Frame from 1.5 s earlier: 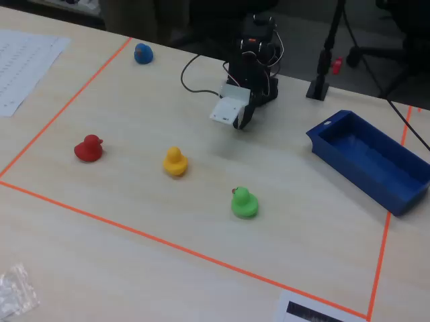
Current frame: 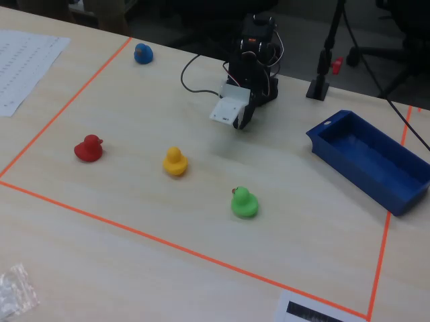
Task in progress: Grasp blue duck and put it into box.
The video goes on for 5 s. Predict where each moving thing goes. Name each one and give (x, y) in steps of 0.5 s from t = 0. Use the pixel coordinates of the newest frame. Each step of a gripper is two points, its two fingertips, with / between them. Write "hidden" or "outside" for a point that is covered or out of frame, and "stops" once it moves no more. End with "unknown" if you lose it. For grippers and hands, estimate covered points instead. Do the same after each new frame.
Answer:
gripper: (238, 129)/(238, 129) (218, 120)/(223, 122) (144, 55)/(146, 59) (117, 9)/(104, 14) outside (120, 1)/(101, 5) (135, 24)/(118, 31) (150, 37)/(134, 46) (152, 44)/(137, 55) (155, 52)/(143, 63) (154, 53)/(151, 55)

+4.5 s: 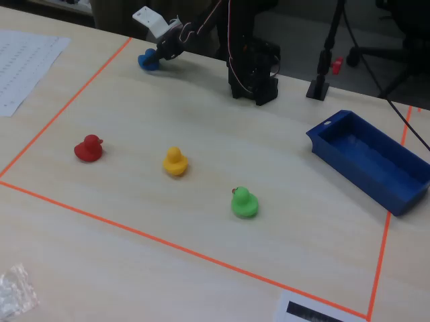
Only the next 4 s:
blue rubber duck: (149, 60) (147, 55) (148, 59) (210, 80) (336, 100) (377, 136) (378, 159) stops
gripper: (155, 52)/(143, 63) (154, 53)/(151, 55) (124, 41)/(122, 42) (227, 105)/(228, 106) (341, 107)/(346, 107) (382, 133)/(390, 133) (348, 148)/(383, 149) (256, 125)/(256, 125) (243, 136)/(243, 136)

